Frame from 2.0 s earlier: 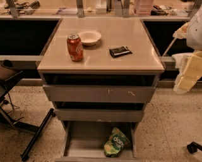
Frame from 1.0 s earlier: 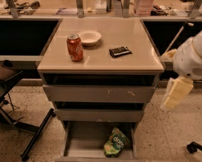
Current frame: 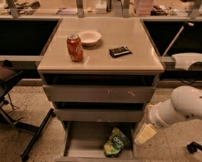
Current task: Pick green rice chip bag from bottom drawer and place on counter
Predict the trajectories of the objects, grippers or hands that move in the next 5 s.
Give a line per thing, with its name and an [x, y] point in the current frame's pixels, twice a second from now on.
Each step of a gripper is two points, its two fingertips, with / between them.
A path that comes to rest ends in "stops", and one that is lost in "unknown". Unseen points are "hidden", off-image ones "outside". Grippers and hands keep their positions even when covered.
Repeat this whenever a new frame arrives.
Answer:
robot gripper with yellow fingers: [137, 142]/[148, 107] [135, 143]/[148, 111] [127, 146]/[140, 117] [114, 150]/[128, 125] [102, 154]/[116, 133] [101, 157]/[115, 137] [103, 153]/[117, 137] [106, 149]/[122, 135] [106, 148]/[121, 136] [103, 150]/[117, 139] [103, 150]/[116, 139]

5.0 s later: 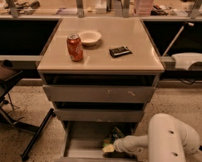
green rice chip bag: [115, 140] [115, 140] [115, 140] [118, 137] [121, 134] [123, 131] [121, 132] [127, 137] [140, 143] [149, 142] [146, 129]
robot gripper with yellow fingers: [103, 150]/[116, 139] [104, 149]/[114, 141] [105, 148]/[111, 143] [108, 143]/[114, 139] [110, 139]/[118, 135] [112, 136]/[120, 132] [110, 137]/[120, 131] [117, 141]/[126, 137] [130, 146]/[140, 143] [139, 146]/[150, 143] [134, 134]/[148, 129]

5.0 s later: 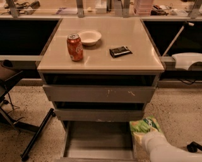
green rice chip bag: [146, 129] [141, 110] [146, 99] [150, 77] [146, 46] [145, 36] [144, 28] [138, 25] [135, 38] [132, 47] [133, 48]
robot gripper with yellow fingers: [134, 134]/[148, 129] [125, 113]/[141, 107] [129, 102]/[147, 96] [131, 81]/[153, 74] [125, 51]/[150, 42] [124, 41]/[150, 31] [124, 34]/[149, 23] [121, 27]/[141, 19] [119, 38]/[137, 32] [119, 45]/[134, 41] [119, 47]/[136, 42]

